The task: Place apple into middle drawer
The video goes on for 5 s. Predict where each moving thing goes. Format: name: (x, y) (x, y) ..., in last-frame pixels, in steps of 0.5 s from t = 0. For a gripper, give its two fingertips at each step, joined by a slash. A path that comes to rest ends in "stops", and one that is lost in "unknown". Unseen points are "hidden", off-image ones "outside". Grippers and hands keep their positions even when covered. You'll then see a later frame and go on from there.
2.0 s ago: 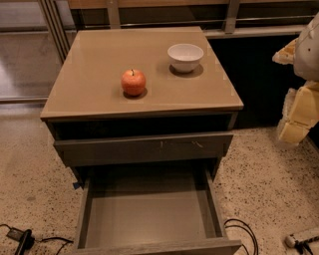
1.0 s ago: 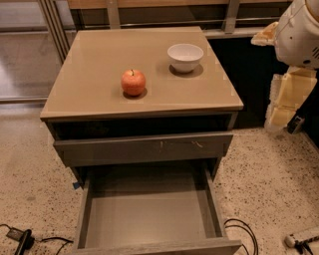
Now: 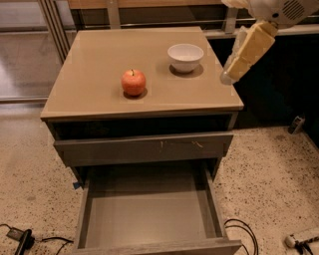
robot gripper with yellow fingers: (226, 80)/(223, 1) (223, 80)/(221, 1) (199, 83)/(200, 8) (171, 87)/(175, 19) (158, 89)/(162, 27) (144, 92)/(150, 36) (137, 96)/(144, 44) (135, 101)/(141, 53) (134, 104)/(140, 59) (131, 98)/(135, 67) (131, 95)/(134, 71)

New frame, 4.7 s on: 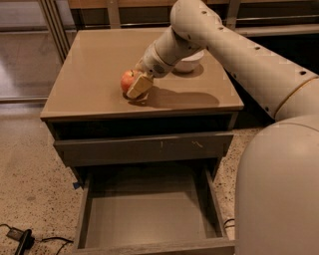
red apple: (133, 83) (133, 83) (133, 83) (134, 80) (139, 70) (146, 65) (160, 72) (172, 90) (176, 120) (175, 125) (167, 153)
robot gripper with yellow fingers: (131, 95)/(134, 71) (131, 95)/(134, 72) (131, 95)/(134, 71) (132, 92)/(135, 68) (137, 83)/(140, 58) (145, 80)/(146, 50) (158, 89)/(160, 55) (171, 108)/(172, 72) (174, 136)/(175, 104) (172, 141)/(173, 110) (164, 169)/(167, 140)

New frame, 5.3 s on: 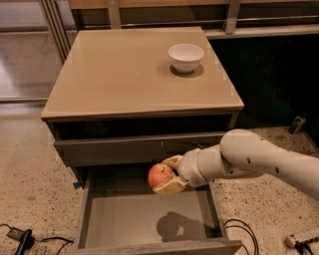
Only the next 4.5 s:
red apple: (161, 176) (161, 190) (162, 194) (161, 196) (160, 197) stops
robot gripper with yellow fingers: (157, 191)/(161, 164) (158, 205)/(162, 179) (158, 208)/(163, 183) (157, 209)/(163, 185) (156, 210)/(162, 187) (156, 211)/(163, 188) (157, 210)/(165, 189) stops

